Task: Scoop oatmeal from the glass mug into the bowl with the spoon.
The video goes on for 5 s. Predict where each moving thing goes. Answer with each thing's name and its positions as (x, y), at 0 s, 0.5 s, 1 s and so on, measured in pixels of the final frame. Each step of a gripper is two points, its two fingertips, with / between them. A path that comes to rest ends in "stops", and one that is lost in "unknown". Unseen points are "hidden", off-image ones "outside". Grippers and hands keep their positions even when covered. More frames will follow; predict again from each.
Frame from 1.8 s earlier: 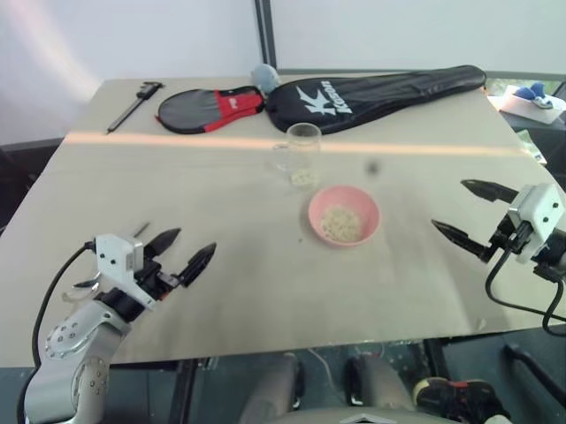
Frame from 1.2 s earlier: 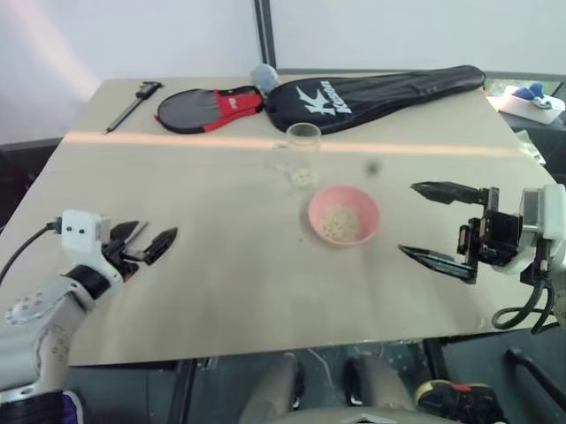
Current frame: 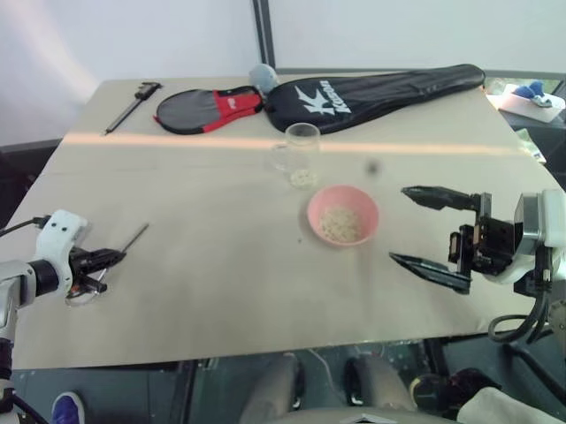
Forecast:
metal spoon: (107, 262) (127, 166) (220, 114) (257, 112) (275, 117) (293, 123) (287, 125) (300, 121) (326, 116) (345, 116) (355, 117)
left gripper: (125, 253)/(126, 255) (132, 150)/(136, 154) (225, 103)/(230, 108) (262, 104)/(266, 109) (279, 111)/(282, 117) (295, 118)/(298, 125) (296, 117)/(298, 124) (271, 102)/(288, 121) (223, 96)/(245, 112) (255, 133)/(268, 142) (271, 147)/(281, 153)
right gripper: (388, 254)/(401, 190) (378, 178)/(409, 127) (325, 105)/(359, 92) (305, 95)/(333, 90) (296, 99)/(316, 95) (287, 103)/(299, 100) (295, 105)/(300, 101) (308, 100)/(312, 96) (337, 93)/(342, 89) (359, 95)/(363, 90) (370, 95)/(374, 91)

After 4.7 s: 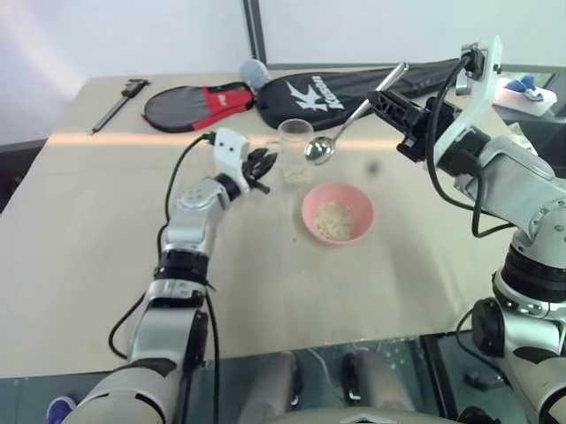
metal spoon: (353, 117) (356, 117) (355, 118) (356, 120) (363, 120) (368, 120) (364, 123) (356, 126) (355, 126) (353, 126) (339, 124)
clear glass mug: (302, 156) (297, 151) (303, 148) (308, 148) (306, 147) (306, 143) (288, 146) (265, 157) (253, 167) (253, 170) (261, 163)
left gripper: (267, 148)/(278, 154) (274, 147)/(284, 152) (254, 139)/(289, 147) (261, 134)/(294, 143) (275, 135)/(288, 139) (278, 129)/(282, 131) (258, 137)/(262, 139) (233, 149)/(238, 151) (220, 166)/(226, 168) (201, 166)/(232, 169) (208, 152)/(240, 156)
right gripper: (367, 95)/(371, 91) (371, 95)/(376, 91) (369, 96)/(373, 92) (370, 99)/(374, 95) (375, 100)/(380, 96) (381, 100)/(385, 96) (377, 102)/(382, 97) (368, 105)/(372, 101) (366, 104)/(371, 101) (365, 105)/(369, 101) (348, 105)/(352, 101)

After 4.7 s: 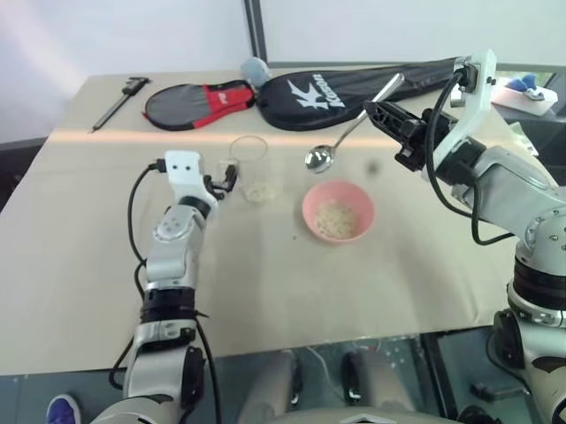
metal spoon: (352, 126) (331, 122) (310, 118) (298, 131) (303, 126) (319, 115) (337, 119) (351, 122) (363, 130) (368, 156) (357, 148)
clear glass mug: (252, 170) (266, 158) (281, 147) (287, 144) (288, 147) (291, 148) (298, 155) (303, 160) (305, 161) (294, 160) (291, 159)
left gripper: (192, 162)/(233, 165) (219, 146)/(245, 149) (246, 131)/(258, 134) (261, 125)/(265, 128) (262, 128)/(267, 130) (263, 129)/(268, 132) (274, 134)/(277, 138) (281, 136)/(285, 140) (282, 136)/(286, 140) (271, 135)/(276, 138) (267, 134)/(272, 138)
right gripper: (363, 105)/(368, 101) (337, 105)/(342, 101) (311, 104)/(316, 101) (297, 117)/(303, 113) (308, 111)/(313, 107) (333, 93)/(339, 90) (357, 98)/(362, 94) (373, 101)/(378, 97) (386, 109)/(390, 106) (385, 136)/(390, 133) (371, 128)/(376, 124)

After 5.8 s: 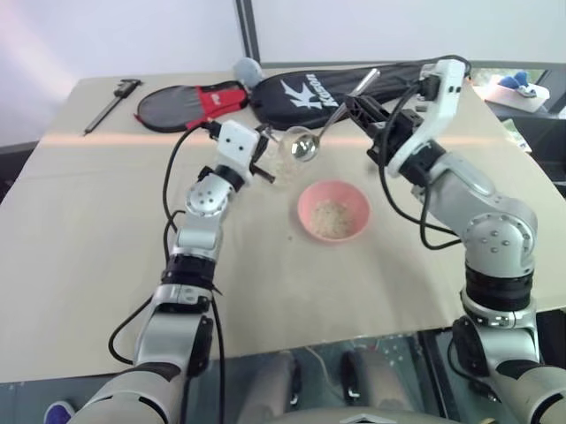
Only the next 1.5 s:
metal spoon: (333, 118) (281, 140) (239, 153) (204, 164)
clear glass mug: (290, 156) (264, 161) (227, 167) (198, 172)
left gripper: (264, 134)/(269, 138) (237, 147)/(242, 150) (199, 161)/(205, 162) (168, 170)/(174, 171)
right gripper: (344, 99)/(349, 95) (338, 154)/(348, 135) (351, 208)/(368, 169) (363, 252)/(385, 196)

